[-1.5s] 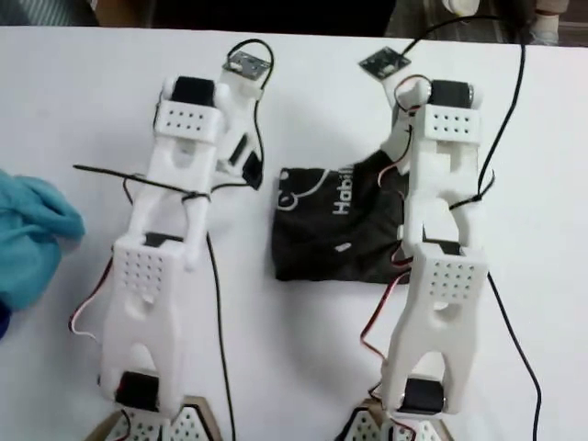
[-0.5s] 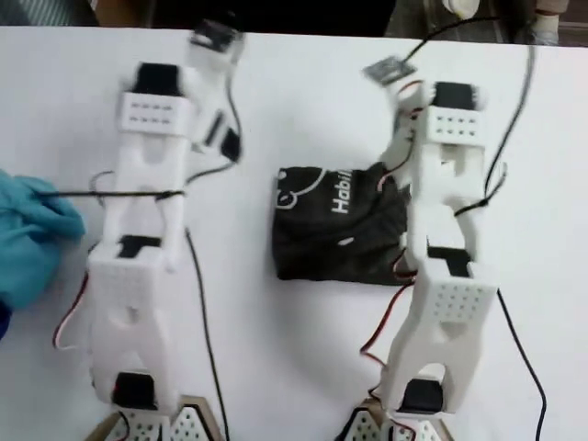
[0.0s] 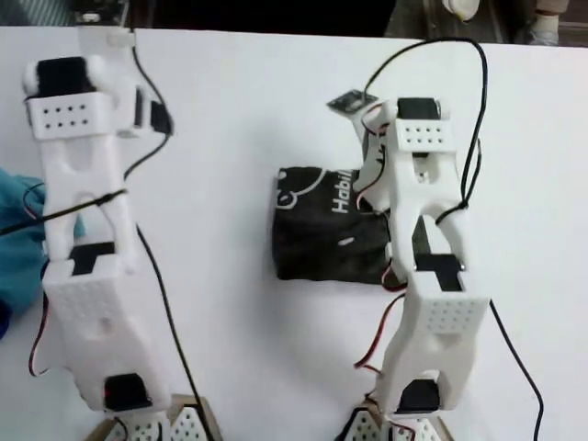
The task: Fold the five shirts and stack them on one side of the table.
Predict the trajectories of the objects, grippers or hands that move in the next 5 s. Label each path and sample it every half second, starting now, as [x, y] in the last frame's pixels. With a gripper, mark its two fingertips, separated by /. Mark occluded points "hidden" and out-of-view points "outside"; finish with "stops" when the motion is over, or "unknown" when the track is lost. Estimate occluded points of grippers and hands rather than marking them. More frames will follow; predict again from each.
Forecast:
left gripper: [172, 128]/[164, 128] [161, 130]/[154, 130] [151, 131]/[143, 131] [149, 131]/[142, 131] [147, 129]/[140, 129] stops
right gripper: [386, 209]/[399, 198] [384, 221]/[396, 211] [382, 233]/[394, 223] [393, 240]/[404, 231] [400, 239]/[409, 231] [398, 242]/[407, 233] [407, 243]/[416, 235] [417, 247]/[426, 238] [382, 252]/[391, 243] [347, 266]/[356, 256] [347, 266]/[356, 255]

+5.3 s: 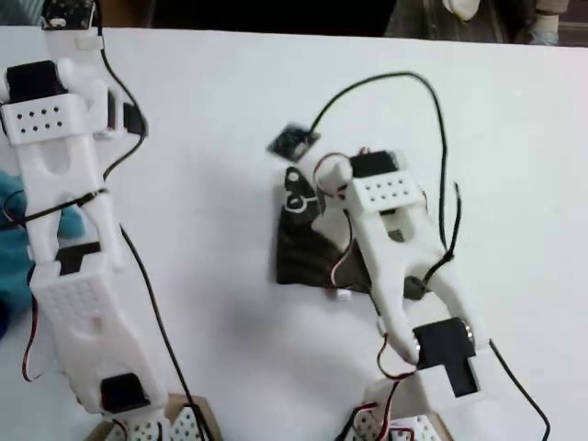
right gripper: [351, 243]/[360, 233] [329, 220]/[338, 211] [318, 200]/[327, 191] [334, 201]/[343, 192] [380, 231]/[390, 221] [385, 243]/[394, 233] [405, 236]/[414, 227] [410, 220]/[419, 211] [416, 204]/[425, 196] [431, 195]/[440, 187] [426, 195]/[435, 188]

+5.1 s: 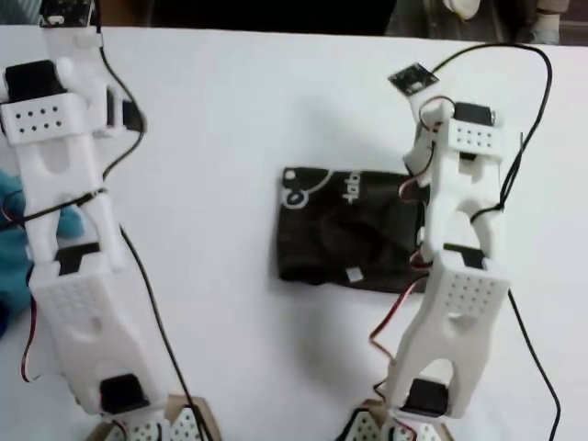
right gripper: [424, 196]/[434, 188] [406, 213]/[415, 205] [408, 220]/[417, 212] [414, 224]/[423, 217] [420, 229]/[430, 221] [418, 228]/[427, 221] [413, 227]/[423, 219] [409, 225]/[418, 218] [419, 218]/[429, 210] [430, 210]/[439, 203] [426, 199]/[436, 190]

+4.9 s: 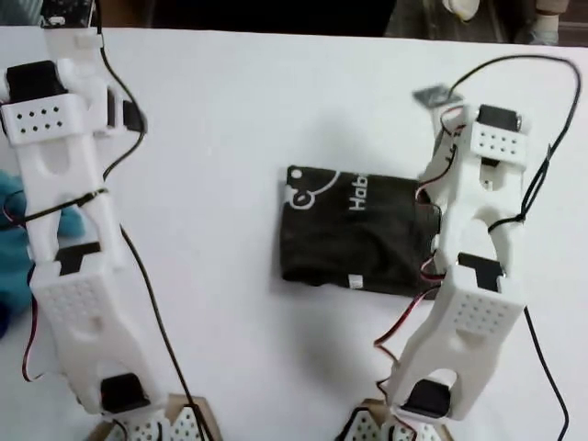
black printed shirt: [361, 232] [360, 232] [360, 232] [360, 232] [360, 233] [359, 236] [362, 242] [373, 234] [403, 228] [460, 223] [508, 219]
left gripper: [146, 124]/[139, 124] [146, 135]/[139, 133] [147, 141]/[140, 139] [148, 143]/[140, 140] [148, 144]/[141, 141] [147, 134]/[140, 131] stops
right gripper: [438, 204]/[447, 197] [377, 179]/[392, 164] [372, 186]/[395, 169] [363, 192]/[387, 177] [356, 197]/[376, 186] [357, 200]/[363, 197] [364, 202]/[370, 199] [393, 194]/[398, 190] [434, 192]/[440, 189] [495, 199]/[501, 198] [544, 204]/[551, 206]

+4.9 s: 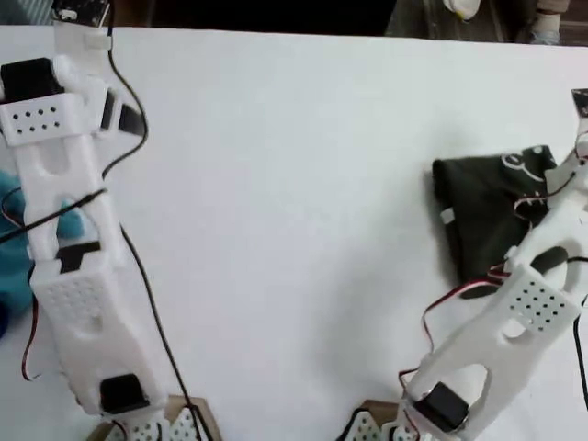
black printed shirt: [506, 219] [515, 222] [522, 225] [522, 225] [522, 225] [521, 224] [520, 223] [517, 222] [513, 218] stops
left gripper: [147, 130]/[140, 129] [147, 131]/[140, 129] [144, 125]/[137, 124] [117, 117]/[110, 117] [86, 115]/[79, 116] [68, 114]/[61, 116] [68, 114]/[61, 116] [68, 114]/[61, 116] [71, 113]/[64, 115] [73, 112]/[66, 114] [65, 114]/[57, 116]
right gripper: [544, 204]/[549, 206] [543, 206]/[556, 206] [535, 196]/[554, 197] [504, 189]/[526, 188] [474, 195]/[497, 189] [452, 196]/[475, 187] [458, 189]/[477, 182] [463, 189]/[475, 186] [459, 188]/[470, 186] [474, 175]/[489, 173] [488, 185]/[503, 187]

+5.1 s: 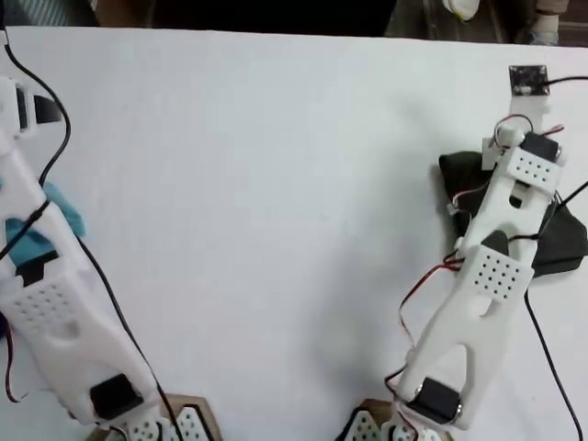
teal shirt: [17, 237] [17, 237] [17, 237] [17, 237] [21, 226] [45, 169] [175, 209] [294, 270] stops
left gripper: [62, 115]/[55, 117] [62, 116]/[54, 118] outside outside outside [83, 115]/[73, 121] [169, 137]/[142, 137] [220, 159]/[174, 156] [119, 160]/[75, 172] [126, 163]/[82, 175] [172, 166]/[130, 171]
right gripper: [491, 188]/[505, 191] [497, 191]/[512, 194] [469, 146]/[484, 148] [413, 163]/[428, 160] [438, 270]/[453, 263] [451, 320]/[467, 317] [459, 341]/[475, 339] [459, 334]/[475, 332] [417, 301]/[432, 292] [348, 262]/[363, 248] [306, 235]/[325, 215]

